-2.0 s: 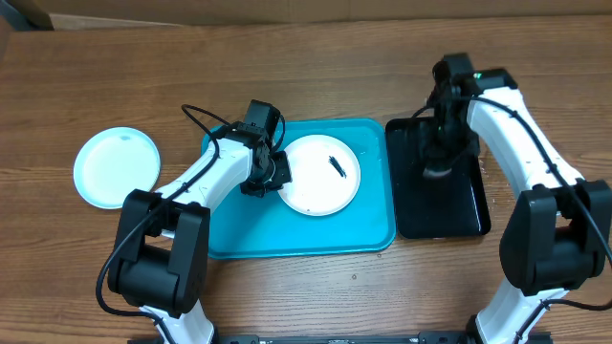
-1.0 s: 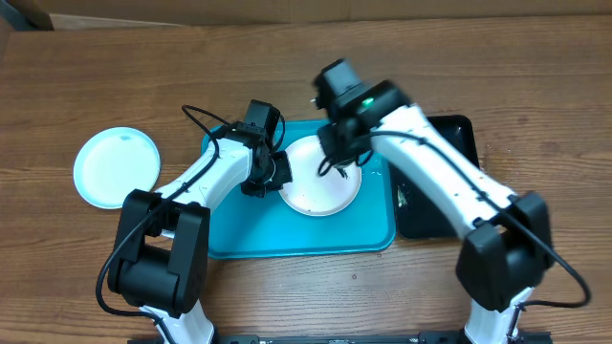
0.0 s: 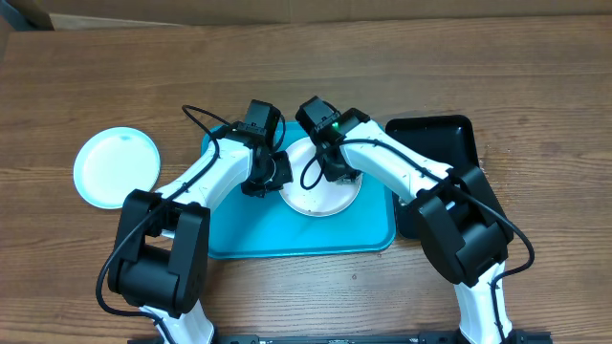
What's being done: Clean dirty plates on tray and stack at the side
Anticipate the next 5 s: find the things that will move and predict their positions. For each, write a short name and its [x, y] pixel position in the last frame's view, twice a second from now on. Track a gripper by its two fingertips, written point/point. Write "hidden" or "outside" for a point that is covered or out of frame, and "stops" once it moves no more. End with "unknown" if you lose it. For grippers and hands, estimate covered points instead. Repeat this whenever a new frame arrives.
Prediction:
green sponge: [343, 174] [330, 186] [337, 172] [402, 158] [434, 165] [433, 169] [432, 169] [432, 165] [432, 160] stops
robot's right gripper: [355, 169]/[355, 169] [340, 180]/[340, 180] [325, 174]/[325, 174] [422, 156]/[423, 156] [425, 169]/[459, 166] [433, 166]/[443, 165] [426, 180]/[446, 180] [419, 185]/[460, 184] [437, 147]/[482, 153] [481, 136]/[521, 156] [516, 126]/[554, 151]

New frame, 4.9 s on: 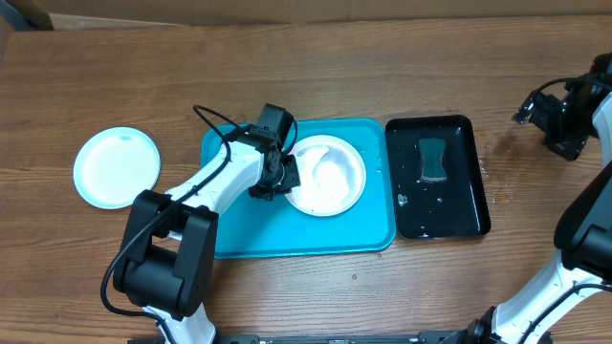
white plate: [325, 176] [324, 163] [350, 129] [409, 148] [464, 136] [475, 135] [480, 133] [476, 130] [473, 132] [442, 133] [374, 129]
robot's left gripper: [280, 189]/[283, 188] [282, 166]/[282, 166] [307, 130]/[308, 130] [365, 140]/[365, 140] [422, 129]/[422, 129] [463, 125]/[463, 125] [463, 125]/[463, 125] [454, 118]/[454, 118] [457, 122]/[457, 122] [417, 118]/[417, 118] [333, 116]/[334, 116]

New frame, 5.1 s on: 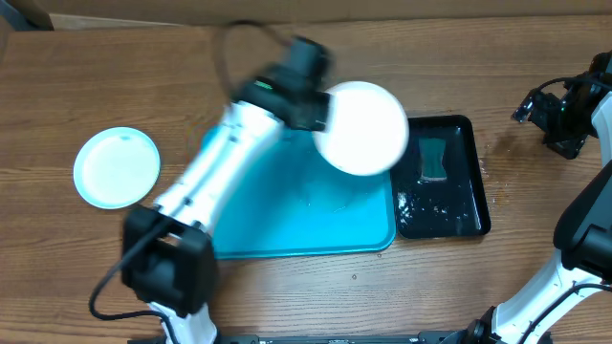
white plate: [361, 128] [208, 118] [156, 142] [104, 166] [109, 167] [113, 167] stops
robot's left gripper: [308, 116]/[308, 116] [158, 137]/[159, 137] [93, 191]/[93, 191] [71, 198]/[72, 196] [84, 191]/[104, 161] [156, 147]/[192, 128] [179, 142]/[217, 127] stops
robot's right gripper: [516, 126]/[554, 150] [516, 126]/[554, 150] [516, 126]/[554, 150] [516, 126]/[554, 150] [516, 126]/[554, 150] [516, 126]/[554, 150] [516, 126]/[554, 150] [494, 112]/[535, 132] [452, 59]/[514, 59] [495, 125]/[573, 116] [516, 158]/[603, 145]

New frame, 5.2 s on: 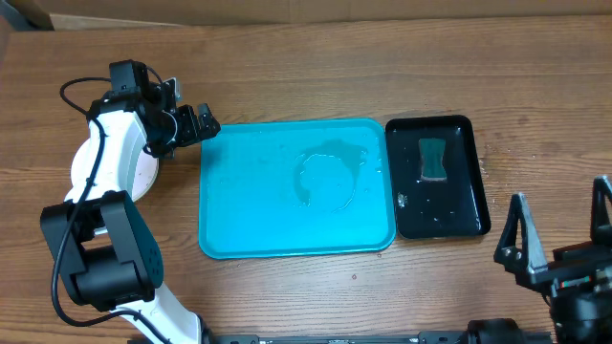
robot's left gripper: [179, 142]/[216, 127] [179, 142]/[216, 127] [179, 142]/[216, 127] [179, 142]/[216, 127] [179, 142]/[216, 127] [179, 142]/[216, 127] [179, 142]/[216, 127] [176, 132]/[215, 119] [161, 99]/[210, 92] [165, 150]/[216, 144] [154, 152]/[212, 158]
robot's right gripper: [510, 170]/[594, 157] [476, 186]/[550, 167] [441, 188]/[498, 174] [435, 198]/[487, 188] [453, 191]/[505, 192] stops

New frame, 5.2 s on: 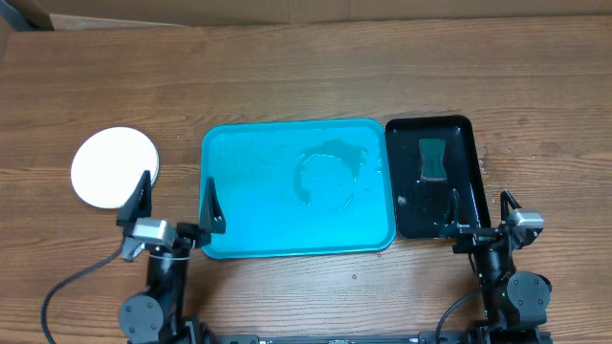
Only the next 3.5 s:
robot's left gripper: [156, 171]/[215, 178] [164, 202]/[213, 198] [159, 205]/[210, 200] stops

